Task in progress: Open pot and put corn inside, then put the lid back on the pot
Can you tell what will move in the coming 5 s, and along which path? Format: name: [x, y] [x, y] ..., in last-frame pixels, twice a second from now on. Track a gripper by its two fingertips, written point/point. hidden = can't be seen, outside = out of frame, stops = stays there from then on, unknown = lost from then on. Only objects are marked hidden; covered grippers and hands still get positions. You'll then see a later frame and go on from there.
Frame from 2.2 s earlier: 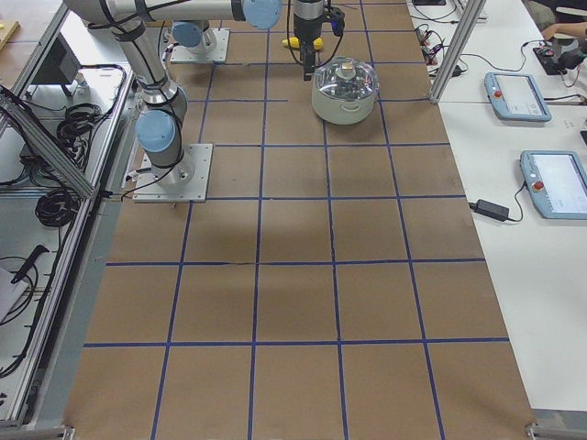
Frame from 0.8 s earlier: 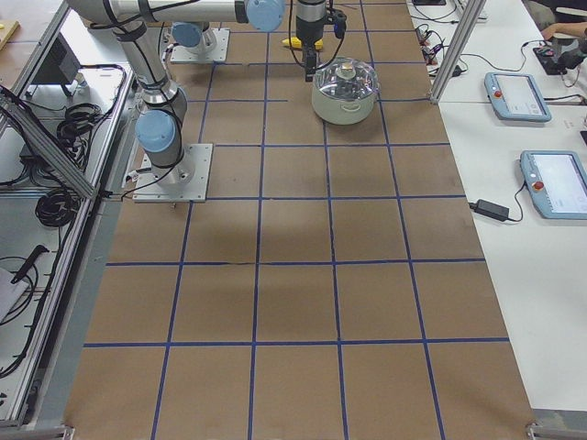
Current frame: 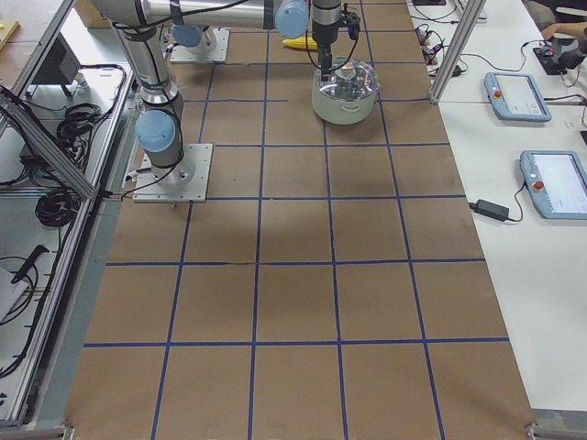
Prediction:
glass pot lid: [346, 78] [346, 78] [346, 78] [346, 78] [346, 78] [346, 78] [346, 78] [346, 77] [348, 71] [349, 65] [341, 64]
robot's right gripper: [323, 62]/[326, 80] [332, 55]/[335, 71] [337, 54]/[340, 70] [341, 59]/[343, 74] [345, 62]/[348, 77] [347, 62]/[349, 76] [347, 65]/[349, 76] [347, 67]/[349, 74] [351, 61]/[352, 69] [353, 52]/[355, 61] [349, 52]/[351, 61]

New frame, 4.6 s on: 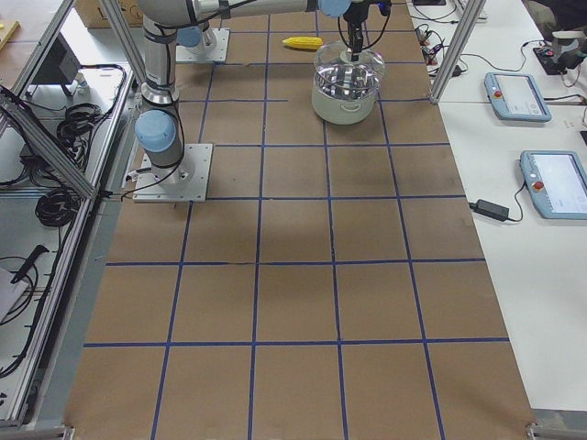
glass pot lid: [349, 64] [340, 64] [330, 64] [324, 64] [323, 62] [322, 62] [317, 65] [313, 71] [316, 72] [322, 74] [324, 74]
robot's left gripper: outside outside [310, 0]/[308, 12] [305, 16]/[303, 27] [299, 23]/[296, 34] [300, 33]/[298, 43] [303, 34]/[300, 45] [304, 33]/[301, 44] [305, 34]/[302, 45] [305, 36]/[303, 46] [308, 38]/[307, 41]
robot's right gripper: [353, 52]/[355, 60] [348, 53]/[349, 62] [335, 53]/[335, 63] [327, 48]/[327, 58] [328, 46]/[328, 56] [328, 45]/[328, 55] [322, 50]/[322, 60] [317, 55]/[317, 65] [320, 56]/[320, 66] [327, 56]/[327, 66] [327, 57]/[327, 67]

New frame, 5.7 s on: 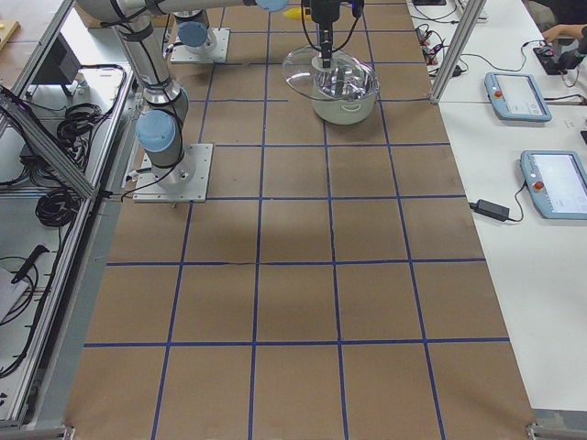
glass pot lid: [324, 73] [322, 74] [322, 74] [323, 74] [322, 74] [322, 74] [323, 72] [326, 71] [330, 70] [334, 70] [337, 72]
yellow corn cob: [304, 14] [298, 12] [317, 25] [338, 41] [345, 55] [349, 70] [347, 83] [346, 88] stops
robot's left gripper: [307, 13]/[307, 15] [306, 9]/[306, 12] [317, 17]/[317, 20] [341, 37]/[342, 39] [354, 56]/[355, 58] [351, 57]/[353, 68] [359, 36]/[359, 50] outside/[349, 9] outside outside outside
robot's right gripper: [327, 57]/[327, 67] [326, 58]/[326, 68] [325, 58]/[326, 68] [325, 59]/[326, 68] [325, 59]/[325, 69] [325, 59]/[325, 69] [325, 57]/[325, 67] [330, 55]/[331, 64] [334, 52]/[334, 60] [338, 57]/[339, 65] [339, 61]/[340, 69]

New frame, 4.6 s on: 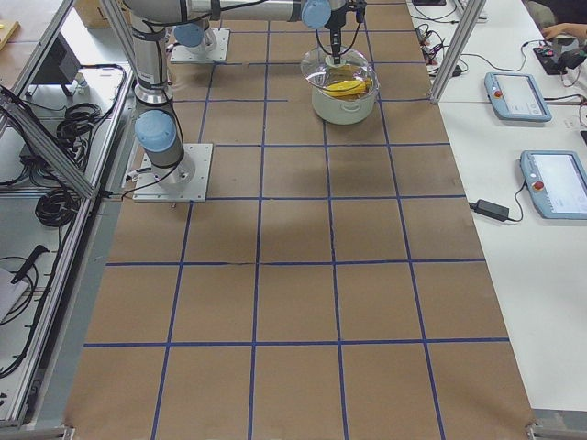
glass pot lid: [335, 70] [337, 73] [338, 75] [340, 76] [342, 75] [343, 75] [344, 75] stops
robot's right gripper: [339, 58]/[339, 66] [339, 61]/[340, 69] [340, 63]/[341, 71] [340, 65]/[340, 73] [343, 64]/[343, 72] [346, 61]/[347, 69] [346, 62]/[347, 70] [347, 63]/[348, 71] stops

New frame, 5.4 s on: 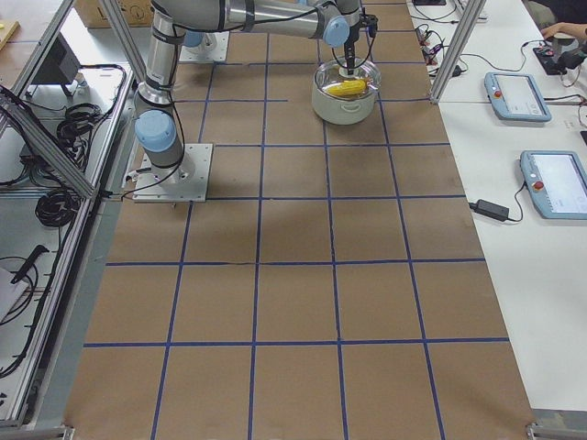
robot's right gripper: [350, 66]/[351, 74] [349, 66]/[350, 74] [349, 66]/[350, 74] [348, 66]/[348, 74] [347, 67]/[348, 75] [347, 64]/[348, 75] [352, 59]/[354, 73] [355, 54]/[359, 70] [345, 58]/[350, 76] [328, 64]/[331, 82] [315, 61]/[318, 79]

